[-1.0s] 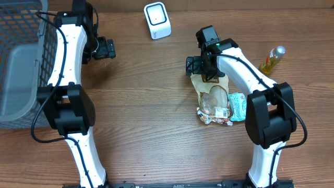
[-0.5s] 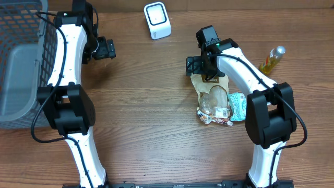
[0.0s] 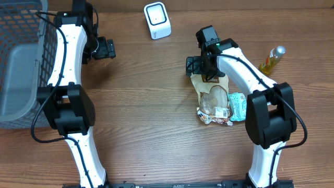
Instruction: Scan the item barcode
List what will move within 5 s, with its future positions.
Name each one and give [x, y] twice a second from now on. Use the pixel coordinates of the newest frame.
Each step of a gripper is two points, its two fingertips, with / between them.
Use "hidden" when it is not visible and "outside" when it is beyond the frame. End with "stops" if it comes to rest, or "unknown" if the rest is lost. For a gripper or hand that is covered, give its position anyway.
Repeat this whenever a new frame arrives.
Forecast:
robot's right gripper: [190, 71]/[213, 73] [203, 42]/[230, 45] [221, 36]/[252, 40] [238, 73]/[270, 75] [257, 99]/[287, 104] [269, 99]/[300, 98] [243, 101]/[269, 101] [240, 104]/[265, 105] stops

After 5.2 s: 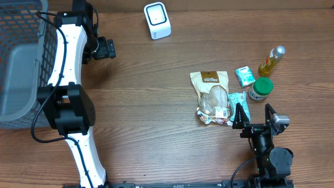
robot's left gripper: [89, 63]/[113, 57] [72, 39]/[103, 32] [1, 84]/[54, 76] [24, 91]/[70, 82] [34, 76]/[75, 71] [53, 98]/[88, 96] [72, 103]/[102, 101] [86, 111]/[112, 108] stops

